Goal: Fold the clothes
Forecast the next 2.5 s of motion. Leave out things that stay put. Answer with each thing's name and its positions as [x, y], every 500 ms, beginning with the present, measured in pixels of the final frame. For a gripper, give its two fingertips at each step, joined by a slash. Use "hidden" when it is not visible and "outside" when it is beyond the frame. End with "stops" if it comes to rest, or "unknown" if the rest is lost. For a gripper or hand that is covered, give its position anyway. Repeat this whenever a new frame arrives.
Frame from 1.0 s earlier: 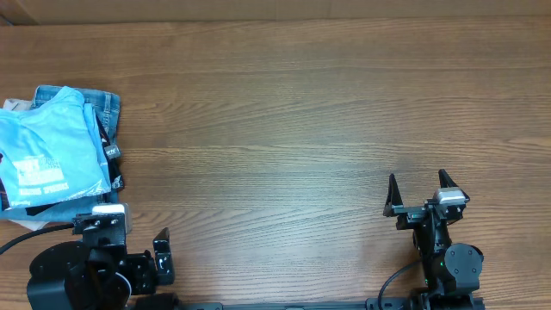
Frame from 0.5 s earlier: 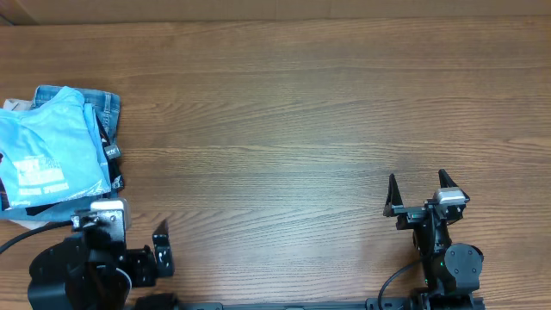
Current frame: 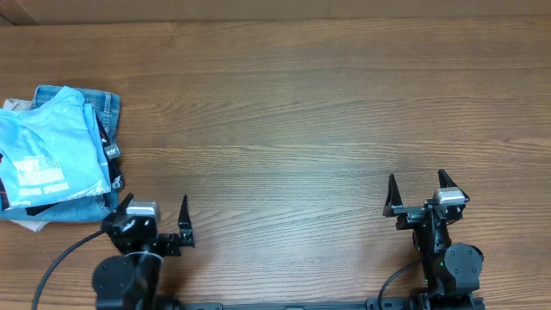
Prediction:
robot's left gripper: [134, 194]/[185, 195] [137, 180]/[185, 179] stops

